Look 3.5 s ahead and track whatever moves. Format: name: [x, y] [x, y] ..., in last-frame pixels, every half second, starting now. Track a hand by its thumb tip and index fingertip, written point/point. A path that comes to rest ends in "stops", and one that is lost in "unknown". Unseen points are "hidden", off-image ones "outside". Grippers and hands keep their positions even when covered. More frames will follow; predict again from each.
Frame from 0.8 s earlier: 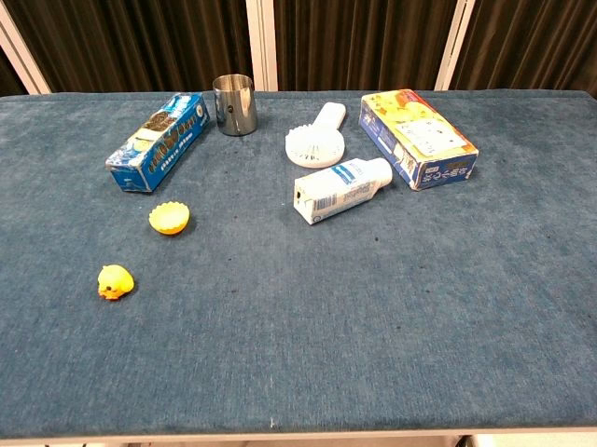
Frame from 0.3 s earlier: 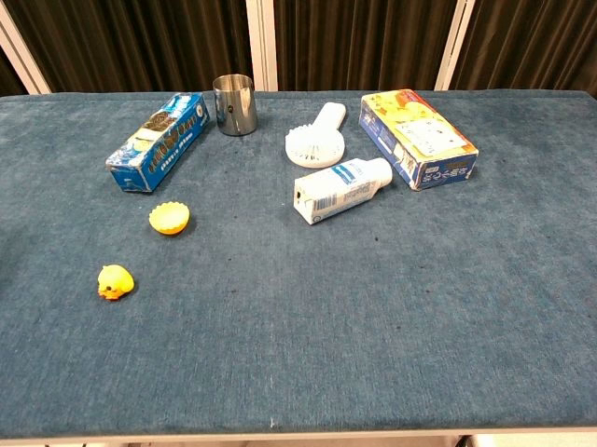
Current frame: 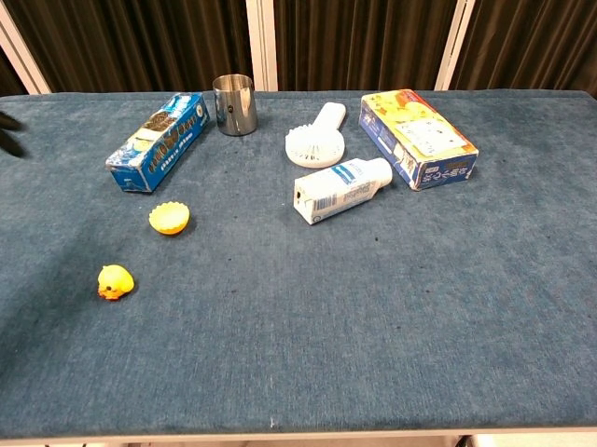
small yellow toy chick: [116, 282] [116, 282] [116, 282] [117, 268] [146, 220] [170, 204] [169, 209] [170, 213]
five-fingered robot hand: [0, 214]/[23, 155] [92, 278]/[125, 222] [107, 296]/[134, 255] [109, 282]/[129, 252] [139, 231]/[154, 207] [165, 213]/[177, 191] [163, 217]/[176, 196] [139, 198]/[161, 161]

